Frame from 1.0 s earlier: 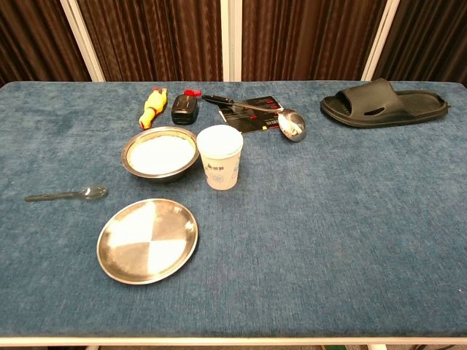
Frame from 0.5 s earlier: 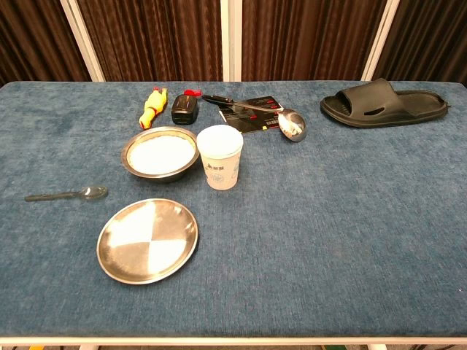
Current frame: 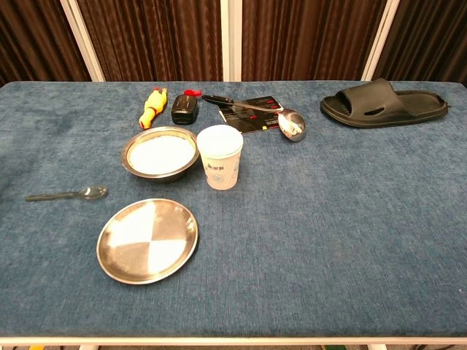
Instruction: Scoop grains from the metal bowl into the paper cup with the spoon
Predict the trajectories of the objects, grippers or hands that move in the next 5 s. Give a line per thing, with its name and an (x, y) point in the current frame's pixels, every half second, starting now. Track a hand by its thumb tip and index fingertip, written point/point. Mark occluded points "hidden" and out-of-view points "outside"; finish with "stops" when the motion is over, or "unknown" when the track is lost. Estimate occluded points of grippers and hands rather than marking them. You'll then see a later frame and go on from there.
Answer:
clear plastic spoon: (67, 194) (67, 194) (67, 194) (67, 194) (66, 186) (62, 164) (80, 135) (113, 129) (132, 140) (137, 143) (134, 128)
left robot hand: outside (46, 188)/(57, 163) (49, 201)/(56, 190) (48, 201)/(53, 191) (48, 190)/(51, 182) (44, 165)/(49, 158) (61, 131)/(65, 125) (94, 118)/(99, 113) (114, 128)/(120, 123) (120, 137)/(125, 131) (115, 127)/(119, 121)

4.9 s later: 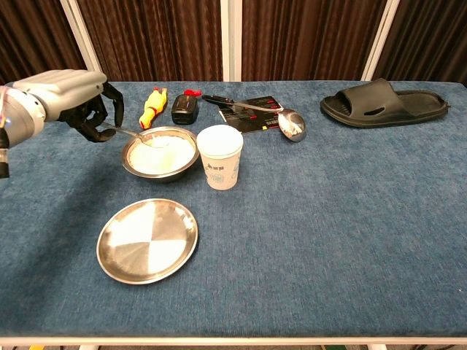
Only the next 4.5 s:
clear plastic spoon: (133, 133) (137, 108) (182, 113) (189, 111) (202, 114) (200, 110) (190, 110) (132, 167) (142, 237) (145, 240)
left robot hand: (115, 132)/(118, 126) (119, 109)/(122, 101) (163, 109)/(167, 101) (170, 98)/(175, 91) (184, 92)/(190, 86) (183, 87)/(190, 81) (167, 94)/(173, 88) (109, 159)/(115, 151) (118, 222)/(125, 215) (96, 196)/(119, 161)

